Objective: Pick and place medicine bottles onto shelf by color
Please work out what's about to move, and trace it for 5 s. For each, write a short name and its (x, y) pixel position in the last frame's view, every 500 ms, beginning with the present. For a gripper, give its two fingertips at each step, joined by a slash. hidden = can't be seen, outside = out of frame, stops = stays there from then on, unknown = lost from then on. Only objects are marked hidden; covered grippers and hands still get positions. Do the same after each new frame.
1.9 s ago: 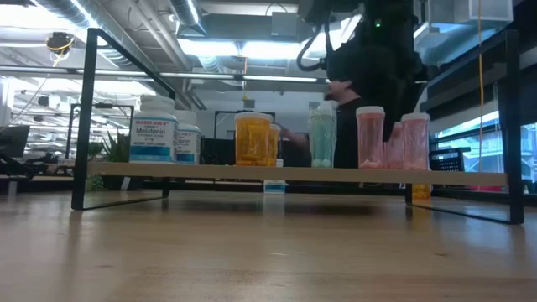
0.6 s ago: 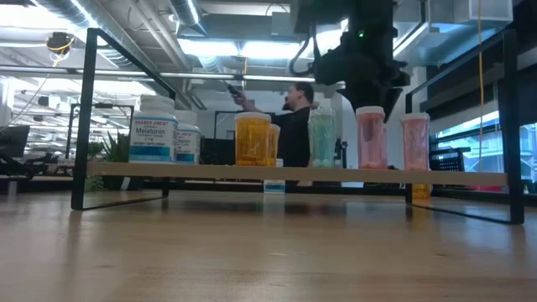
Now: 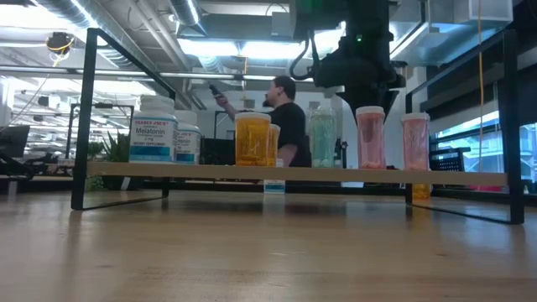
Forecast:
robot's right gripper: (366, 135)/(373, 133) (364, 135)/(372, 134) (364, 135)/(372, 133) (363, 135)/(372, 133) (364, 135)/(374, 133) (363, 134)/(374, 132) (345, 94)/(356, 96) (393, 53)/(397, 62) (385, 55)/(397, 62) (406, 86)/(417, 87) (396, 92)/(407, 94)

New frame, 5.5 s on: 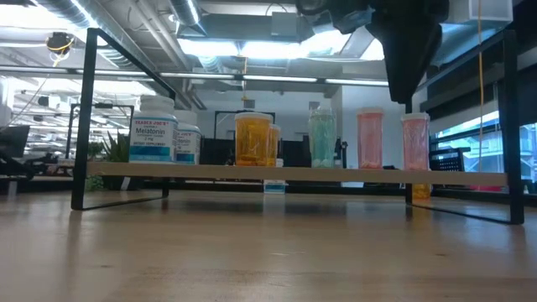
pink pill bottle: (370, 138) (370, 138) (370, 138) (370, 138) (368, 138) (365, 138) (360, 136) (359, 134) (361, 135) (362, 138) (367, 138)
robot's right gripper: (398, 92)/(404, 95) (400, 93)/(403, 95) (397, 94)/(401, 96) (397, 96)/(405, 97) (429, 128)/(438, 123) (430, 131)/(436, 127) (431, 128)/(436, 124) (415, 107)/(421, 107) (418, 111)/(418, 110) (412, 112)/(411, 111) (415, 129)/(416, 125)

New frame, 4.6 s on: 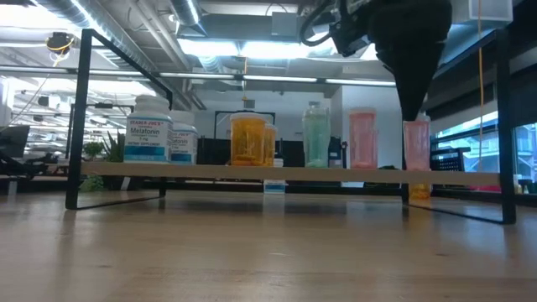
pink pill bottle: (417, 143) (424, 143) (428, 143) (427, 143) (428, 143) (440, 142) (441, 142) (440, 142) (440, 142) (435, 142) (405, 144)
pink pill bottle: (362, 138) (369, 138) (373, 138) (373, 138) (373, 138) (377, 138) stops
wooden shelf with black frame: (290, 159) (297, 159) (301, 159) (301, 159) (301, 159) (305, 159) stops
robot's right gripper: (410, 113)/(411, 111) (418, 132)/(419, 129) (417, 135)/(418, 132) (410, 135)/(412, 133) (413, 135)/(414, 134) (434, 132)/(434, 133) (436, 132)/(434, 133) (448, 130)/(438, 132) (439, 132)/(429, 132) (435, 133)/(427, 133) (394, 137)/(391, 137)

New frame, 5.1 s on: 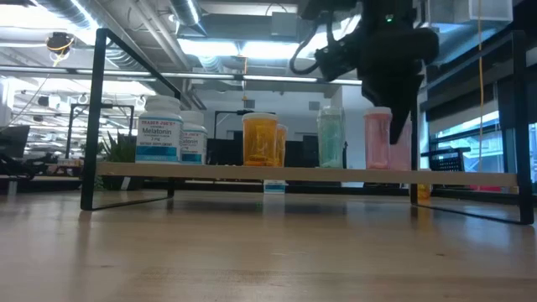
robot's right gripper: (391, 138)/(388, 138) (389, 140)/(386, 140) (387, 141)/(384, 140) (393, 140)/(389, 140) (386, 136)/(383, 136) (355, 89)/(354, 94) (377, 40)/(365, 51) (387, 64)/(376, 76) (380, 88)/(372, 95) stops

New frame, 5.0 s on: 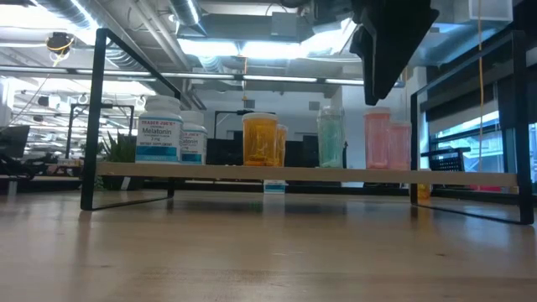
pink pill bottle: (378, 138) (378, 138) (378, 138) (378, 138) (378, 138) (378, 138) (377, 138) (377, 138) (377, 138) (378, 138) (398, 133)
robot's right gripper: (379, 89)/(371, 96) (377, 90)/(369, 96) (376, 89)/(369, 96) (367, 87)/(360, 95) (366, 88)/(359, 95) (375, 98)/(367, 104) (382, 128)/(371, 129) (383, 128)/(376, 129) (383, 128)/(376, 129) (382, 127)/(375, 129) (408, 121)/(397, 123)

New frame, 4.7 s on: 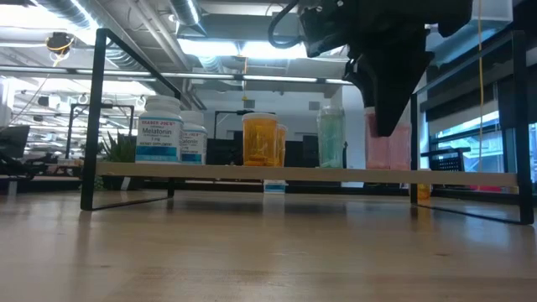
pink pill bottle: (378, 138) (410, 130) (416, 131) (418, 132) (415, 135) (413, 138) stops
robot's right gripper: (387, 127)/(379, 128) (421, 118)/(409, 120) (424, 119)/(414, 120) (427, 119)/(417, 120) (418, 126)/(408, 126) (422, 125)/(411, 125) (431, 125)/(416, 125) (431, 106)/(418, 108) outside/(378, 14) outside outside

